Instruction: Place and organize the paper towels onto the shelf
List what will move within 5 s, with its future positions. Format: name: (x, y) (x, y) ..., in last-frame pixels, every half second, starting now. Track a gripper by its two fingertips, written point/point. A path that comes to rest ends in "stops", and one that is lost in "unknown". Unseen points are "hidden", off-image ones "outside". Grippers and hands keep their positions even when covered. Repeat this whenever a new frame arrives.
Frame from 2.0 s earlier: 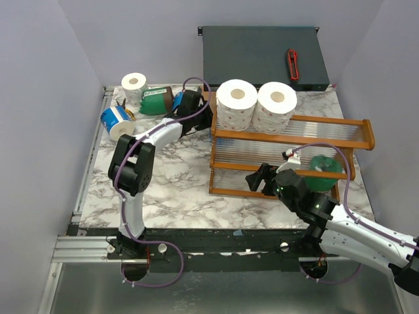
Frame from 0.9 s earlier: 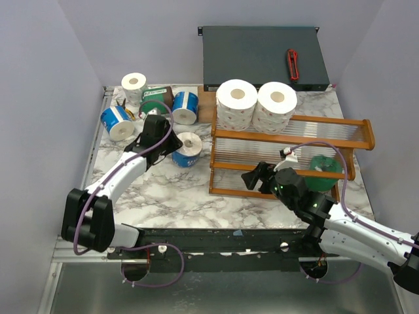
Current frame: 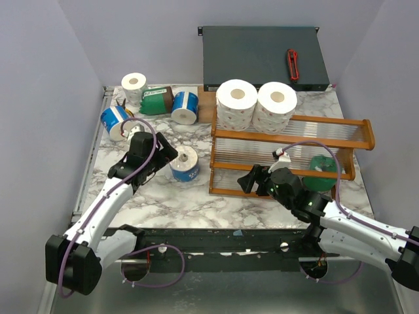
blue-wrapped paper roll: (185, 164) (185, 164) (185, 164) (184, 167) (186, 168) (196, 169) (213, 170) (226, 160) (229, 158) stops
robot's left gripper: (158, 164)/(176, 151) (165, 167)/(182, 157) (170, 168)/(183, 160) (170, 167)/(176, 163) (177, 172)/(184, 170) (179, 167)/(186, 166) (198, 167)/(206, 167) (213, 156)/(222, 155) (217, 155)/(225, 153) (218, 154)/(226, 153) (217, 152)/(225, 150)
robot's right gripper: (239, 179)/(256, 179) (239, 179)/(256, 180) (239, 180)/(256, 180) (240, 180)/(257, 180) (244, 176)/(261, 175) (248, 176)/(264, 176) (246, 178)/(262, 175) (247, 177)/(262, 174) (245, 174)/(261, 171) (240, 170)/(257, 166) (238, 166)/(256, 162)

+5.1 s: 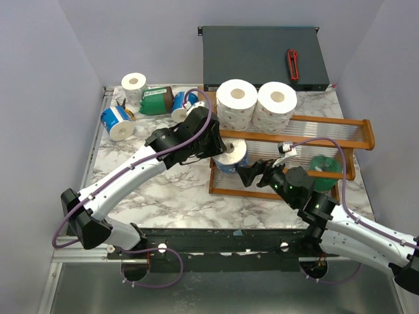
blue-wrapped paper roll: (230, 155) (230, 151) (232, 148) stops
robot's left gripper: (217, 151)/(225, 149) (216, 149)/(228, 146) (216, 152)/(232, 148) (203, 159)/(220, 156) (169, 175)/(183, 171) (168, 182)/(181, 176) (169, 183)/(182, 177) (167, 181)/(181, 175) (161, 165)/(174, 153) (153, 150)/(161, 133) (173, 127)/(178, 112)
robot's right gripper: (238, 166)/(257, 161) (238, 162)/(258, 160) (239, 161)/(259, 159) (240, 161)/(259, 158) (235, 162)/(254, 159) (234, 157)/(253, 155) (233, 157)/(253, 155) (233, 159)/(251, 153) (232, 184)/(246, 173) (234, 192)/(247, 182) (234, 194)/(247, 183)

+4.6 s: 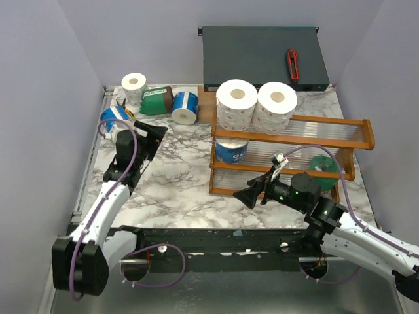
blue-wrapped paper roll: (185, 107) (185, 107) (185, 107) (185, 107) (185, 107) (185, 107) (185, 107) (179, 107) (170, 105) (168, 114) (169, 142)
robot's left gripper: (158, 143)/(165, 127) (176, 123)/(181, 109) (184, 118)/(188, 102) (182, 118)/(185, 101) (184, 118)/(188, 101) (184, 116)/(188, 100) (185, 114)/(188, 105) (185, 113)/(186, 106) (176, 110)/(176, 104) (168, 123)/(169, 119) (163, 157)/(167, 155)

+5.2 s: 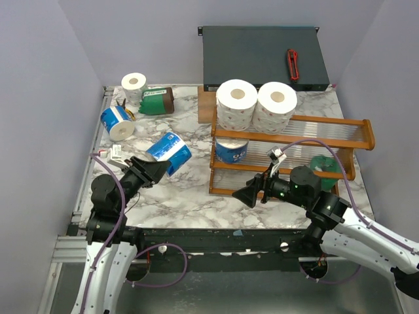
blue-wrapped paper roll: (169, 153) (173, 160) (176, 168) (186, 179) (197, 184) (200, 184) (206, 184) (219, 184) (236, 175) (252, 168) (260, 166)
robot's left gripper: (166, 162)/(170, 161) (169, 168)/(174, 167) (171, 176)/(176, 177) (179, 186)/(183, 188) (189, 190)/(190, 194) (191, 189)/(191, 193) (195, 188)/(197, 191) (212, 185)/(218, 190) (233, 172)/(240, 178) (250, 166)/(257, 173) (260, 165)/(267, 172)
robot's right gripper: (233, 193)/(246, 183) (233, 193)/(245, 184) (233, 197)/(244, 187) (234, 200)/(242, 188) (224, 194)/(228, 183) (219, 189)/(223, 178) (235, 183)/(243, 170) (253, 175)/(266, 168) (261, 170)/(275, 169) (274, 168)/(285, 169) (280, 166)/(291, 172)

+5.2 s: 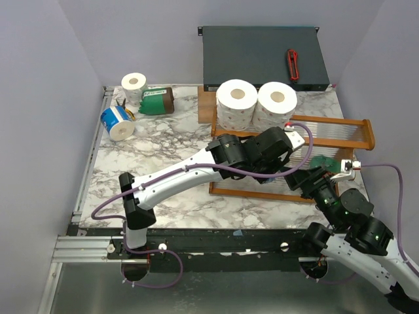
blue-wrapped paper roll: (263, 165) (267, 161) stops
robot's left gripper: (261, 165)/(267, 173) (265, 163)/(271, 171) (266, 162)/(271, 170) (266, 161)/(271, 169) (265, 159)/(272, 170) (265, 156)/(272, 166) (267, 160)/(272, 168) (266, 160)/(271, 167) (273, 158)/(278, 165) (277, 152)/(278, 153) (274, 153)/(278, 160)
robot's right gripper: (282, 166)/(293, 172) (285, 166)/(295, 172) (287, 166)/(297, 173) (288, 167)/(299, 174) (288, 168)/(299, 174) (288, 168)/(299, 175) stops

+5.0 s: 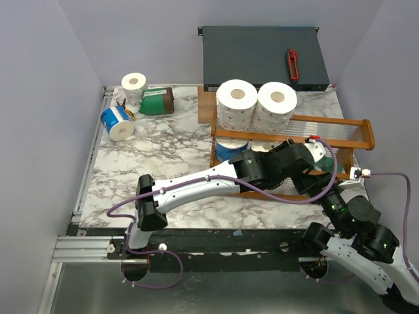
blue-wrapped paper roll: (268, 158) (267, 158) (267, 158) (267, 158) (267, 158) (268, 157) (268, 153) (267, 151) (265, 149) stops
robot's left gripper: (274, 153)/(278, 159) (271, 150)/(282, 167) (256, 153)/(272, 174) (188, 165)/(212, 176) (179, 176)/(199, 179) (185, 176)/(205, 179) (185, 176)/(205, 178) (184, 176)/(204, 178) (184, 177)/(203, 180) (181, 178)/(200, 179) (146, 152)/(168, 143)
robot's right gripper: (291, 170)/(301, 177) (287, 170)/(299, 177) (283, 170)/(295, 175) (266, 170)/(285, 172) (261, 167)/(282, 165) (260, 165)/(282, 164) (262, 165)/(283, 165) (258, 162)/(280, 162) (255, 160)/(277, 160) (256, 162)/(279, 161) (240, 190)/(254, 179)

